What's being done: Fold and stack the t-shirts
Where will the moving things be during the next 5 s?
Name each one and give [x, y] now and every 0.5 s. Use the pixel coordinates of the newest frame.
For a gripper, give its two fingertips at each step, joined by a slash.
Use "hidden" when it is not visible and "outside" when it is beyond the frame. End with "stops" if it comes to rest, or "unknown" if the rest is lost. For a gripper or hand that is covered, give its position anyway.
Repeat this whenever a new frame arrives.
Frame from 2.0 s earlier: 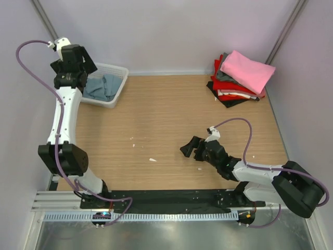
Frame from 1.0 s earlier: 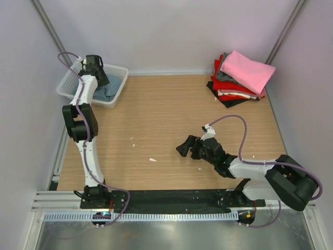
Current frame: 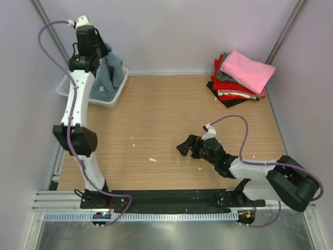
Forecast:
blue-grey t-shirt: [107, 79] [109, 107] [113, 120] [112, 118] [113, 116] [120, 113] [147, 121] [150, 122] [150, 122] [152, 125] [162, 127]
white plastic basket: [93, 84] [93, 84] [93, 84] [93, 84] [93, 84] [94, 84] [101, 93] [102, 94] [106, 94] [113, 93] [104, 94]
robot's left gripper: [104, 47]/[104, 47] [99, 88]/[114, 81] [100, 134]/[117, 126] [89, 139]/[106, 130] [89, 140]/[106, 131] [88, 140]/[106, 131] [89, 140]/[107, 131] [96, 132]/[112, 122] [92, 119]/[106, 108] [95, 105]/[96, 104] [82, 106]/[84, 105]
robot's right gripper: [178, 147]/[190, 148] [188, 143]/[200, 145] [173, 138]/[187, 138] [110, 155]/[125, 148] [122, 153]/[137, 146] [151, 145]/[152, 145] [194, 144]/[212, 142] [184, 142]/[203, 140] [177, 141]/[195, 138] [189, 143]/[189, 143] [220, 143]/[221, 143]

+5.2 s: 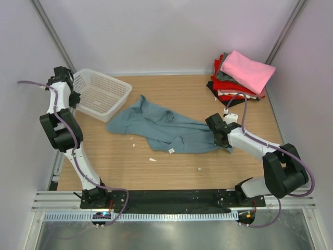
white plastic basket: [100, 94] [99, 88] [102, 81] stops
robot's left gripper: [76, 108]/[77, 106] [87, 104]/[87, 103] [98, 105]/[100, 91] [85, 98]/[96, 82] [114, 135]/[128, 129] [150, 119]/[158, 116] [159, 118]/[167, 117] [163, 120]/[163, 120] [153, 100]/[153, 100] [149, 109]/[149, 109] [148, 109]/[148, 109]
robot's right gripper: [224, 144]/[225, 144] [225, 145]/[226, 145] [217, 141]/[234, 146] [196, 125]/[213, 126] [197, 129]/[211, 130] [200, 156]/[210, 158] [196, 155]/[205, 157] [199, 151]/[210, 154] [220, 138]/[229, 143] [231, 142]/[240, 149] [229, 140]/[235, 146]

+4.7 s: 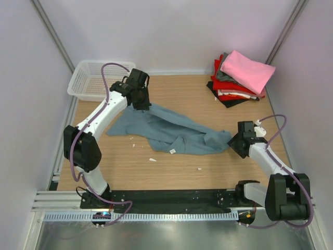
blue-grey t-shirt: [166, 130] [166, 129] [168, 126] [164, 112] [135, 172] [126, 192] stops
robot's left gripper: [148, 109]/[148, 109] [147, 109]/[147, 109] [141, 104]/[141, 104] [83, 78]/[83, 78] [27, 120]/[27, 120] [95, 76]/[95, 76] [110, 105]/[110, 105] [109, 112]/[110, 112] stops
robot's right gripper: [231, 145]/[239, 152] [230, 141]/[231, 142] [240, 124]/[240, 124] [288, 80]/[288, 80] outside [263, 42]/[263, 42] [156, 153]/[165, 145] [121, 196]/[130, 185] [109, 210]/[117, 199] [113, 213]/[122, 204] [115, 214]/[123, 207]

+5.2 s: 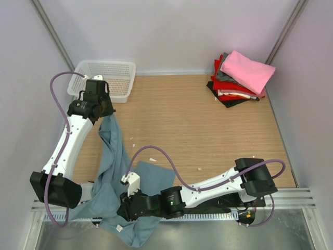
blue-grey t-shirt: [125, 191] [132, 185] [166, 154] [170, 144] [165, 141] [172, 125] [185, 134] [192, 154] [176, 164] [173, 157] [171, 155]
robot's left gripper: [110, 110]/[110, 110] [105, 107]/[106, 107] [89, 104]/[89, 104] [107, 95]/[107, 95] [105, 98]/[105, 98] [103, 103]/[103, 103] [90, 110]/[90, 110] [47, 139]/[47, 139] [104, 81]/[104, 81] [107, 104]/[117, 100] [113, 111]/[124, 107]
robot's right gripper: [118, 212]/[121, 209] [144, 182]/[144, 182] [222, 111]/[222, 111] [224, 106]/[224, 105] [213, 71]/[214, 70] [230, 69]/[230, 69] [285, 95]/[285, 95] outside [238, 64]/[239, 64] [196, 79]/[210, 76] [202, 91]/[218, 90]

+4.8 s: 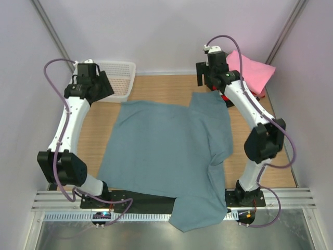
blue-grey t-shirt: [171, 155] [171, 155] [170, 155] [164, 151] [168, 145] [169, 143] [169, 143] [169, 143] [169, 143] [170, 143] [172, 144]
robot's left gripper: [101, 97]/[113, 92] [124, 124]/[133, 120] [125, 126]/[132, 122] [114, 127]/[120, 122] [111, 124]/[119, 118] [108, 139]/[118, 132] [110, 149]/[119, 142] [110, 148]/[120, 141] [114, 144]/[123, 137] stops
robot's right gripper: [201, 81]/[217, 78] [199, 110]/[213, 109] [188, 112]/[200, 111] [174, 102]/[186, 100] [189, 96]/[202, 94] [181, 129]/[198, 126] [184, 187]/[200, 183] [203, 152]/[219, 154] [210, 154]/[213, 154] [229, 157]/[229, 157] [233, 146]/[245, 162]

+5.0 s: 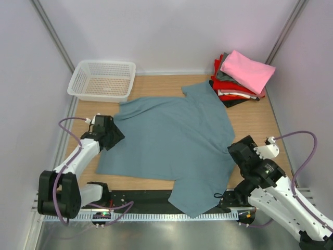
blue-grey t-shirt: [172, 144] [172, 144] [172, 144] [172, 143] [172, 139] [171, 135] [172, 134] [172, 133] stops
robot's left gripper: [115, 144]/[123, 137] [108, 138]/[118, 131] [105, 142]/[116, 136] [108, 151]/[118, 143] [111, 164]/[119, 156] [111, 175]/[118, 169] [111, 176]/[115, 171] [112, 169]/[112, 169] [115, 146]/[115, 146] [114, 142]/[123, 138] [103, 157]/[110, 150]
robot's right gripper: [233, 145]/[245, 160] [183, 172]/[200, 170] [184, 213]/[195, 208] [192, 211]/[193, 211] [201, 169]/[202, 169] [203, 156]/[203, 156] [205, 149]/[205, 149] [209, 149]/[209, 149] [210, 142]/[210, 142] [212, 133]/[212, 133] [210, 141]/[211, 141]

